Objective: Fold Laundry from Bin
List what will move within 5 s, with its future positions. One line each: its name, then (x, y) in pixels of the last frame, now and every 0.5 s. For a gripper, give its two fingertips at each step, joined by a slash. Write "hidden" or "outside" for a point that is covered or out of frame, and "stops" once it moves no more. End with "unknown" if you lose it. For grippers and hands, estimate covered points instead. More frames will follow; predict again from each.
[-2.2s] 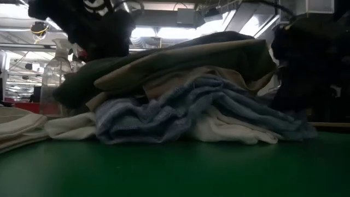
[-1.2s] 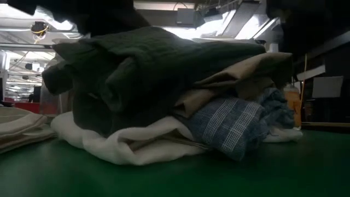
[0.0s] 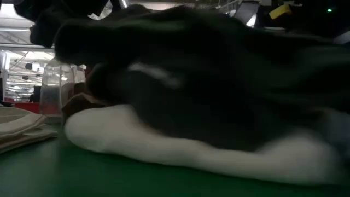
stack of folded clothes: (213, 99) (222, 94) (224, 93) (224, 93) (224, 93) (224, 93) (236, 91) (247, 90) (249, 91) (250, 91) (253, 90)
folded cream cloth: (16, 129) (16, 129) (16, 129) (16, 129) (16, 129) (16, 129) (17, 130) (17, 130) (17, 130) (20, 130) (26, 133)
robot's left gripper: (161, 107)/(164, 102) (185, 49)/(188, 38) (143, 46)/(145, 38) (121, 80)/(125, 73) (87, 105)/(96, 99) (91, 127)/(102, 122) (118, 132)/(130, 121) (136, 115)/(148, 101) (128, 115)/(140, 99) (113, 134)/(127, 119) (147, 135)/(162, 116)
robot's right gripper: (268, 92)/(269, 90) (278, 68)/(279, 68) (319, 45)/(313, 52) outside/(343, 42) outside/(341, 43) (341, 32)/(333, 42) (340, 29)/(332, 40) (332, 31)/(328, 41) (347, 81)/outside (335, 104)/(342, 112) (318, 93)/(325, 103)

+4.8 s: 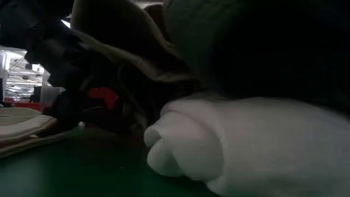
stack of folded clothes: (252, 90) (255, 90) (256, 90) (255, 90) (243, 89) (230, 88) (218, 84) (214, 69) (215, 50) (218, 44) (212, 46)
folded cream cloth: (23, 131) (30, 136) (34, 140) stops
robot's left gripper: (129, 139)/(144, 120) (159, 135)/(174, 117) (158, 137)/(172, 120) (156, 139)/(171, 122) (153, 140)/(169, 122) (156, 137)/(171, 120) (177, 113)/(178, 112) (192, 87)/(192, 87) (204, 61)/(204, 61) (206, 29)/(206, 29) (207, 3)/(207, 3)
robot's right gripper: (319, 94)/(326, 104) (318, 92)/(325, 102) (321, 93)/(328, 104) (339, 132)/(348, 140) (302, 129)/(311, 139) (256, 129)/(266, 140) (239, 113)/(247, 126) (230, 98)/(236, 110) (228, 81)/(229, 82) (223, 59)/(223, 60) (216, 34)/(216, 35)

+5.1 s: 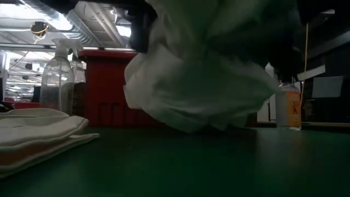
stack of folded clothes: (211, 47) (197, 36) (189, 25) (194, 14) (195, 10) (187, 21) (178, 34) (176, 41) (174, 52) (170, 68) (171, 77)
robot's left gripper: outside outside outside outside outside outside (181, 37)/(181, 37) (185, 47)/(185, 47) (187, 66)/(187, 66) (167, 96)/(167, 96) (158, 106)/(161, 104)
robot's right gripper: (213, 27)/(213, 29) (202, 3)/(203, 4) outside outside outside (190, 16)/(190, 17) (182, 52)/(182, 52) (182, 60)/(182, 60) (186, 75)/(186, 75) (190, 94)/(190, 94) (198, 100)/(198, 100)

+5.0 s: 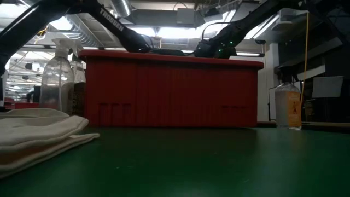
robot's left gripper: (158, 106)/(161, 104) (152, 108)/(157, 106) (138, 93)/(143, 91) (152, 70)/(156, 66) (165, 77)/(168, 75) (163, 110)/(167, 109) (169, 80)/(173, 78) (176, 83)/(180, 81) (175, 100)/(179, 99) (173, 72)/(176, 70) (171, 71)/(173, 67)
robot's right gripper: (198, 100)/(198, 100) (201, 101)/(202, 102) (207, 98)/(210, 99) (205, 68)/(208, 69) (190, 83)/(193, 84) (190, 104)/(193, 105) (192, 73)/(194, 74) (199, 80)/(202, 81) (202, 106)/(205, 106) (199, 77)/(202, 78) (186, 64)/(188, 65)

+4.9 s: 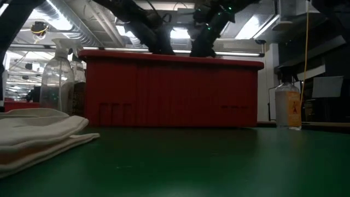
robot's left gripper: (175, 64)/(178, 59) (159, 96)/(162, 95) (163, 72)/(166, 69) outside outside outside (80, 19)/(73, 11) (86, 32)/(78, 26) (94, 52)/(89, 47) stops
robot's right gripper: (189, 62)/(191, 64) (180, 88)/(182, 90) (175, 50)/(177, 52) outside outside (292, 19)/(289, 25) (292, 26)/(288, 32) (283, 54)/(279, 59) (280, 58)/(277, 62) (280, 58)/(278, 63) (281, 53)/(278, 58)

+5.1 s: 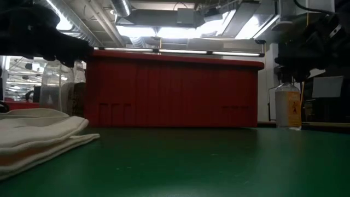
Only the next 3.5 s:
robot's left gripper: (94, 51)/(89, 46) (87, 44)/(78, 38) stops
robot's right gripper: (281, 54)/(278, 58) (281, 54)/(278, 58) (278, 48)/(275, 53) stops

